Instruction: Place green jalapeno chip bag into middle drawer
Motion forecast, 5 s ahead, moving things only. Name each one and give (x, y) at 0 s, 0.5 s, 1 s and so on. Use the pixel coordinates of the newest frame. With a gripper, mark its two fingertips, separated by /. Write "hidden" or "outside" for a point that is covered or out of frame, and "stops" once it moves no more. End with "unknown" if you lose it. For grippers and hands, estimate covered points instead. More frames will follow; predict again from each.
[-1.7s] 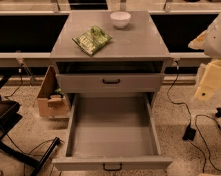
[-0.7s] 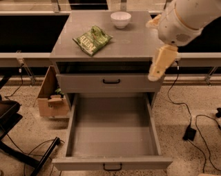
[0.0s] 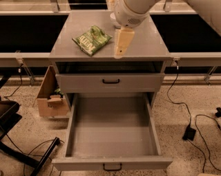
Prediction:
green jalapeno chip bag: (92, 41) (92, 41) (92, 41) (92, 41) (92, 40) (91, 40) (90, 40) (87, 38) (85, 29) (82, 20) (75, 20)
robot gripper with tan fingers: (118, 56)/(110, 1) (114, 53)/(107, 2) (107, 47)/(104, 4) (98, 47)/(99, 8) (92, 49)/(94, 14) (87, 51)/(90, 22) (82, 54)/(85, 29) (82, 49)/(84, 36) (82, 39)/(83, 27) (78, 31)/(80, 16) (69, 31)/(75, 14)

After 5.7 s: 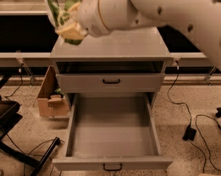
green jalapeno chip bag: (67, 20) (112, 74) (133, 96) (137, 102) (133, 111) (129, 119) (126, 123) (126, 125) (126, 132) (121, 135) (119, 136)
robot gripper with tan fingers: (57, 32)/(68, 11) (102, 82)/(113, 68) (124, 103)/(133, 92) (130, 109)/(137, 99) (126, 117)/(133, 108) (122, 126)/(129, 116) (120, 130)/(127, 120) (119, 131)/(125, 120) (118, 134)/(123, 120) (119, 140)/(128, 114) (124, 143)/(133, 112)

